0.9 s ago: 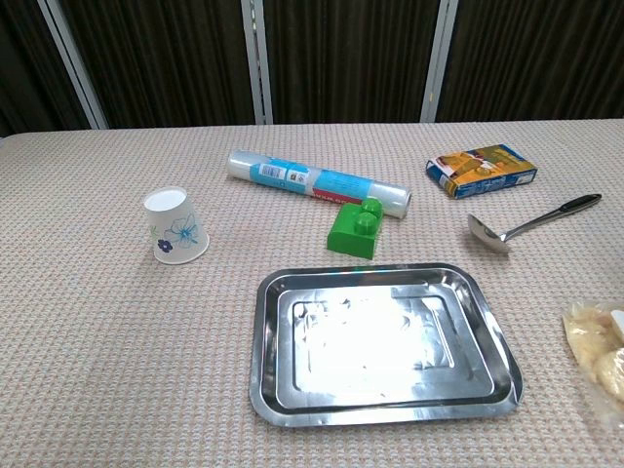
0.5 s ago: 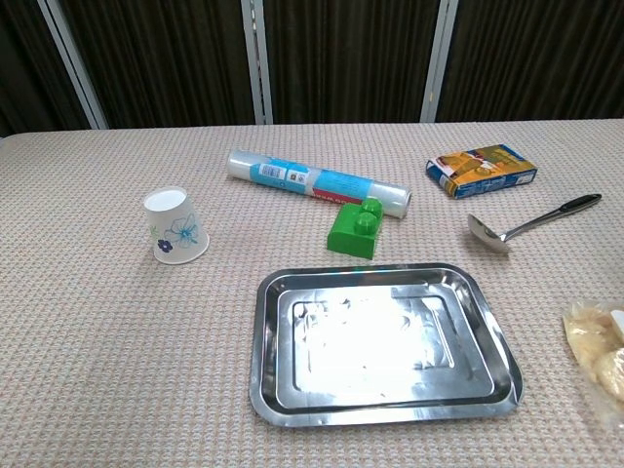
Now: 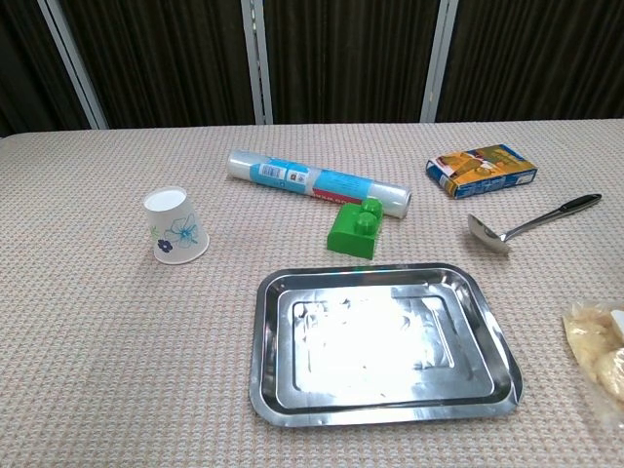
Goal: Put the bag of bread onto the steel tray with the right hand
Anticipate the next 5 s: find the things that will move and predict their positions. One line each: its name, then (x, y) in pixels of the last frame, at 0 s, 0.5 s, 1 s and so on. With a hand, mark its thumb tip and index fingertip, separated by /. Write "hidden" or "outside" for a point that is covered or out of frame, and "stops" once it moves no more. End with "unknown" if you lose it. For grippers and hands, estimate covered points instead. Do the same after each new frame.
clear bag of bread: (618, 359) (618, 359) (618, 359) (619, 360) (621, 370) (622, 384) (548, 327) (423, 333) (394, 342) stops
right five-fingered robot hand: outside outside outside (622, 385)/(590, 276) (622, 399)/(593, 319) (622, 406)/(599, 344) (554, 347)/(512, 283) (428, 350)/(376, 280) (477, 283)/(427, 185) (534, 229)/(487, 111) outside

